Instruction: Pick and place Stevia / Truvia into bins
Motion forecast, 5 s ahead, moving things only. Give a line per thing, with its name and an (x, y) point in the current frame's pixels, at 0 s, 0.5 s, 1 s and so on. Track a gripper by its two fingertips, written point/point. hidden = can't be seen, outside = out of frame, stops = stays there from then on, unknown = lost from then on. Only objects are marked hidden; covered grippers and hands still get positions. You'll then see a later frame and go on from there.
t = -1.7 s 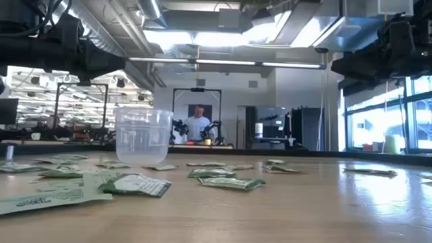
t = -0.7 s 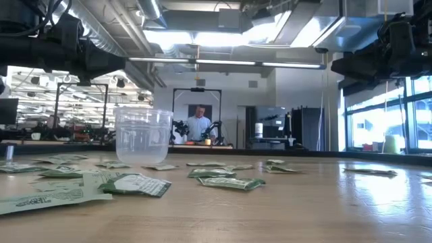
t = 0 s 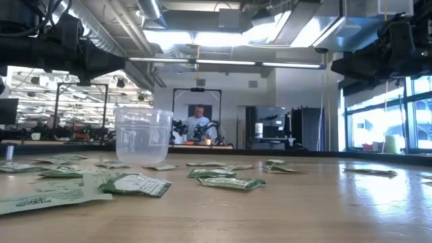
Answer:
clear plastic tub: (142, 136) (142, 136) (142, 136) (142, 136) (142, 136) (142, 136) (142, 136) (142, 136) (142, 136) (142, 136) (134, 131)
robot's left gripper: (125, 67)/(125, 64) (125, 67)/(125, 64) (125, 67)/(125, 64) (125, 67)/(125, 64) (125, 67)/(125, 64) (125, 67)/(125, 64) (125, 67)/(125, 64) (127, 77)/(128, 74) (98, 111)/(102, 109) (83, 136)/(87, 137) (82, 152)/(85, 153)

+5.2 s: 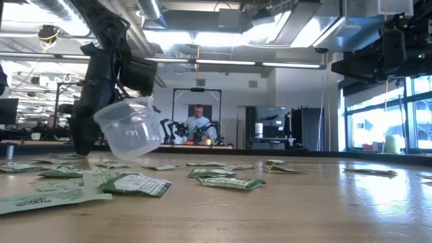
clear plastic tub: (130, 128) (130, 128) (131, 128) (142, 134) (146, 135) (147, 135) (147, 135) (150, 135) (156, 136) stops
robot's left gripper: (80, 155)/(82, 156) (81, 155)/(81, 155) (84, 154)/(84, 154) (105, 153)/(105, 153) (109, 151)/(109, 151) (112, 101)/(112, 101) (130, 102)/(130, 102) (145, 117)/(145, 117) (151, 120)/(151, 120) (148, 105)/(148, 105) (89, 100)/(91, 100)

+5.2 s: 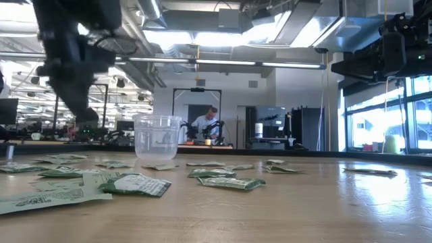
green sweetener packet: (67, 157) (67, 157) (67, 157) (65, 156) (70, 147) (97, 114) (146, 86) (152, 120) (152, 127) (154, 146) (155, 150)
robot's left gripper: (77, 117)/(82, 118) (79, 143)/(82, 144) (80, 153)/(84, 154) (77, 160)/(78, 161) (83, 151)/(83, 152) (119, 107)/(119, 107) (166, 82)/(166, 81) (165, 119)/(166, 118) (164, 123)/(165, 123) (164, 86)/(165, 83) (116, 91)/(115, 88)
robot's right gripper: (331, 68)/(331, 70) (331, 68)/(331, 70) (331, 68)/(331, 70) (331, 68)/(331, 70) (331, 68)/(331, 70) (331, 68)/(331, 70) (331, 67)/(330, 69) (327, 68)/(325, 70) (304, 91)/(302, 92) (293, 109)/(291, 109) (291, 100)/(290, 100)

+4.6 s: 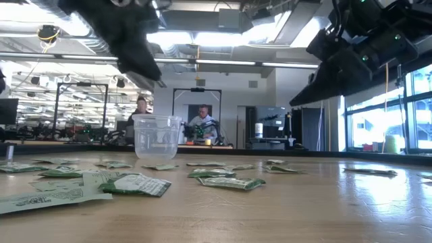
green sweetener packet: (53, 161) (53, 161) (53, 161) (53, 160) (52, 159) (85, 122) (140, 108) (155, 113) (157, 127) (156, 148) (156, 151)
robot's left gripper: (157, 79)/(157, 76) (107, 101)/(105, 99) (70, 145)/(65, 146) (62, 160)/(58, 162) (61, 158)/(61, 159) (82, 125)/(82, 125) (151, 97)/(151, 97) (164, 111)/(164, 111) (161, 125)/(161, 125) (163, 114)/(164, 114) (153, 93)/(151, 92)
robot's right gripper: (292, 103)/(290, 104) (291, 100)/(289, 100) (289, 96)/(287, 96) (289, 96)/(287, 96) (289, 96)/(287, 96) (289, 96)/(287, 96) (287, 93)/(285, 93) stops

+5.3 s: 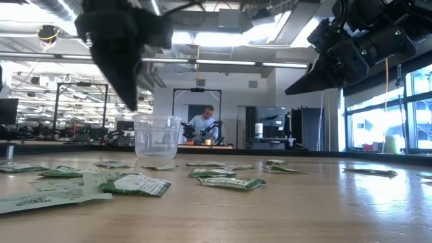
green sweetener packet: (113, 165) (113, 165) (112, 165) (111, 163) (126, 124) (143, 122) (160, 121) (158, 144) stops
robot's left gripper: (133, 111)/(132, 110) (118, 144)/(118, 145) (108, 162)/(107, 164) (107, 164)/(107, 164) (126, 121)/(126, 121) (157, 99)/(157, 99) (158, 117)/(158, 118) (157, 117)/(159, 117) (165, 97)/(165, 96) (157, 139)/(158, 139) (153, 166)/(153, 167)

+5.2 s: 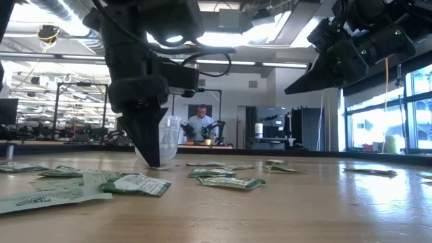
green sweetener packet: (159, 166) (157, 134) (162, 117) (162, 122) (159, 139) (158, 145) stops
robot's left gripper: (151, 167)/(151, 167) (154, 130)/(154, 130) (162, 93)/(162, 93) (157, 120)/(158, 120) (177, 105)/(179, 105) (204, 116)/(204, 115) (200, 141)/(200, 141) (200, 143)/(199, 143) (195, 163)/(194, 163) (193, 166)/(192, 167) (191, 167)/(191, 167)

